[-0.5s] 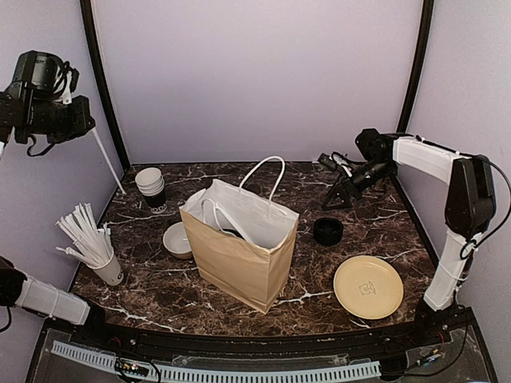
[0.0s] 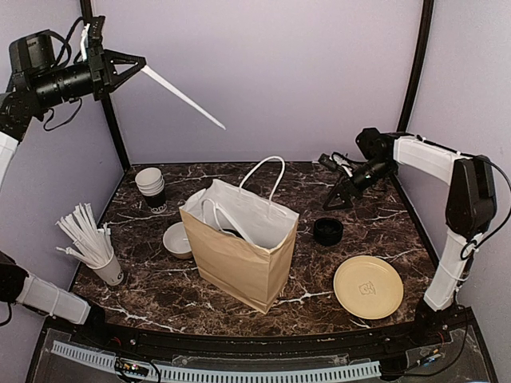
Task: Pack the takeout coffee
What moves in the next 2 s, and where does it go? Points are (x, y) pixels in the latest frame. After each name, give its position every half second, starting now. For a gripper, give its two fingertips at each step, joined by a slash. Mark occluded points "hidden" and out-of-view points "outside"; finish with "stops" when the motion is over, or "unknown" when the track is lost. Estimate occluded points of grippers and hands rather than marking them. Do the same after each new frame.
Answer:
white paper-wrapped straw: (184, 97) (206, 142) (242, 201) (254, 220) (253, 221)
robot's left gripper: (145, 63)/(145, 62) (175, 98)/(175, 98) (235, 173)/(235, 173) (225, 156)/(243, 145) (175, 134)/(204, 139)
robot's right gripper: (325, 208)/(330, 197) (325, 208)/(331, 196) (327, 209)/(333, 196) (333, 202)/(341, 187) (362, 149)/(384, 140)

